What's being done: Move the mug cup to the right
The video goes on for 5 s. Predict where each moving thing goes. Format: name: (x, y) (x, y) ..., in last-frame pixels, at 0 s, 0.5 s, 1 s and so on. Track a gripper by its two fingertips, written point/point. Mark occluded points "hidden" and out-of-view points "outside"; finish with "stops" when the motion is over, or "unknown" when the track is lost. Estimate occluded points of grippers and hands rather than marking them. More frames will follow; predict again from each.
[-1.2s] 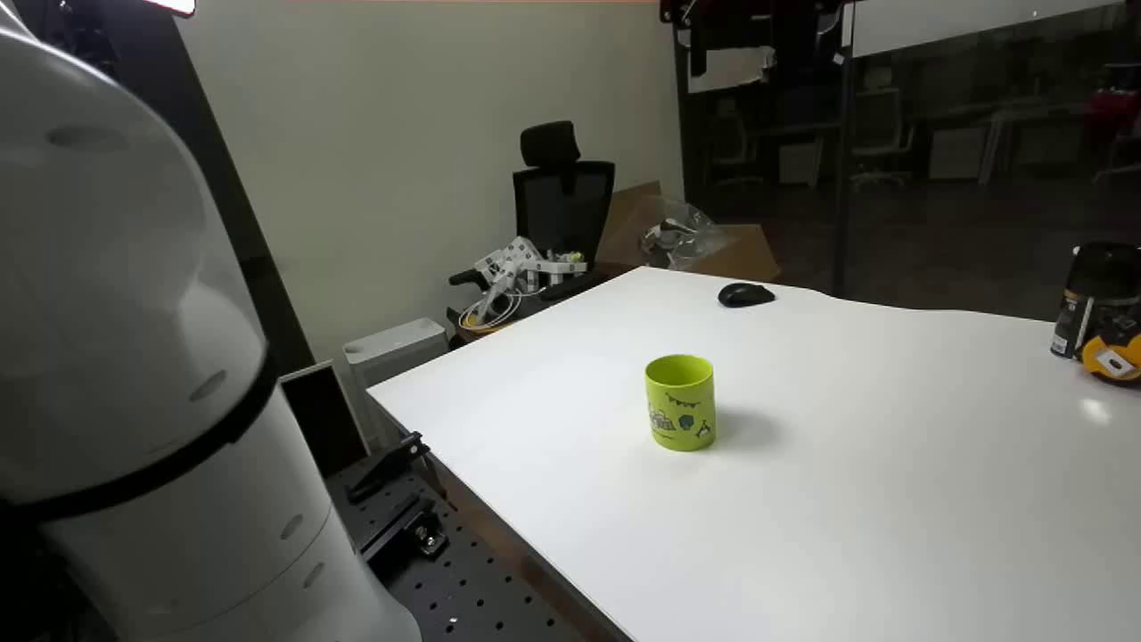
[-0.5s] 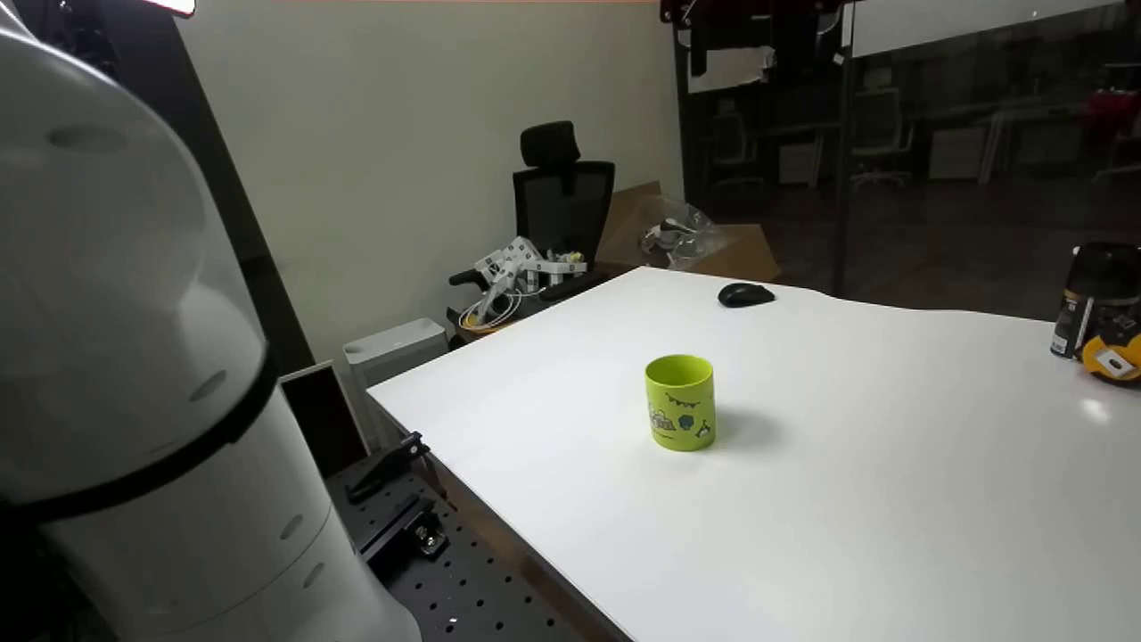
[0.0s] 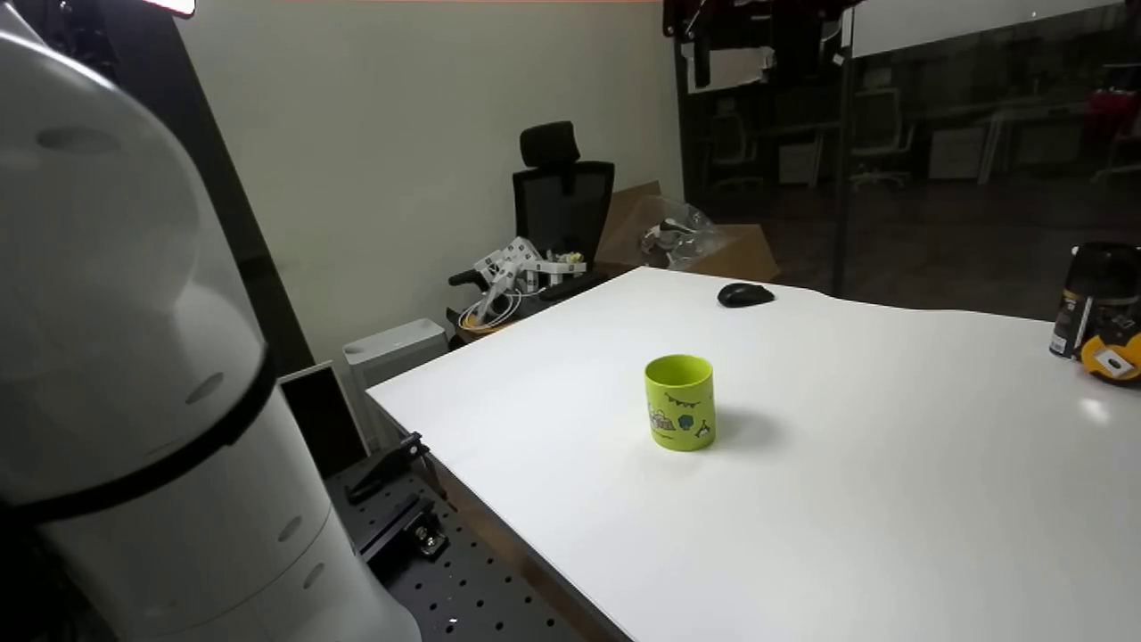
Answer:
black robot gripper: (702, 86)/(790, 80) (708, 173)/(796, 165) (677, 258)/(762, 254) (653, 297)/(732, 300) (661, 314)/(741, 319) (667, 332)/(749, 338) (668, 354)/(748, 363) (670, 376)/(747, 387) (680, 390)/(745, 402) (701, 394)/(733, 401) (711, 395)/(720, 399)

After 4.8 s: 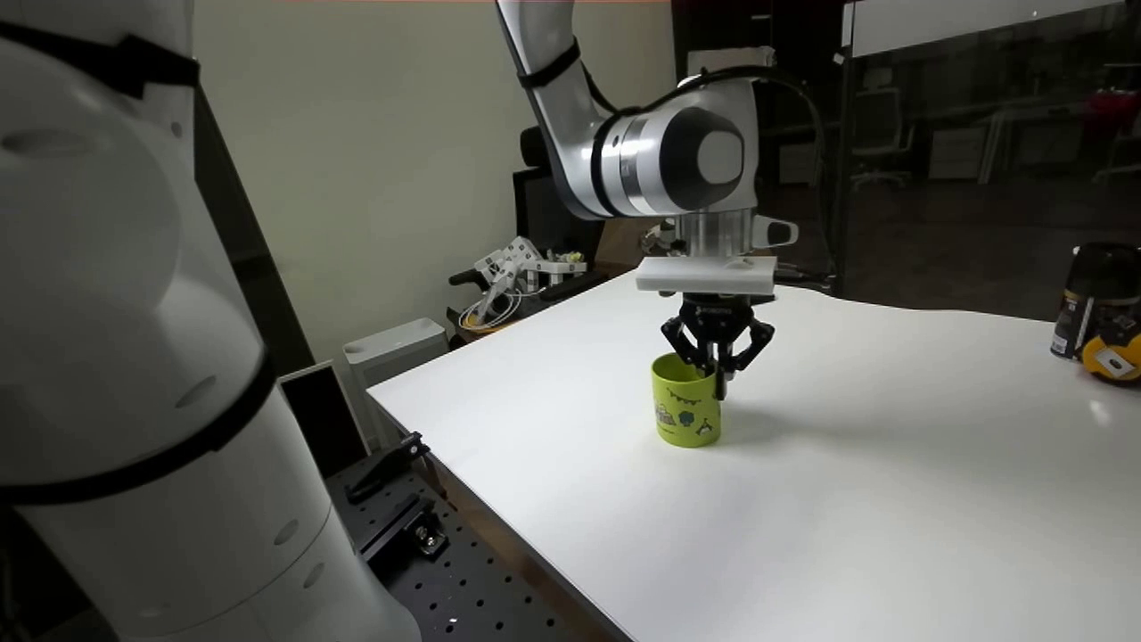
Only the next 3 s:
green mug: (686, 399) (686, 399) (718, 391) (800, 376) (813, 367) (817, 363) (821, 359)
black robot gripper: (711, 396)/(720, 399) (711, 394)/(720, 398) (742, 387)/(751, 391) (825, 376)/(833, 379) (838, 367)/(847, 371) (834, 356)/(859, 360) (830, 346)/(872, 349)

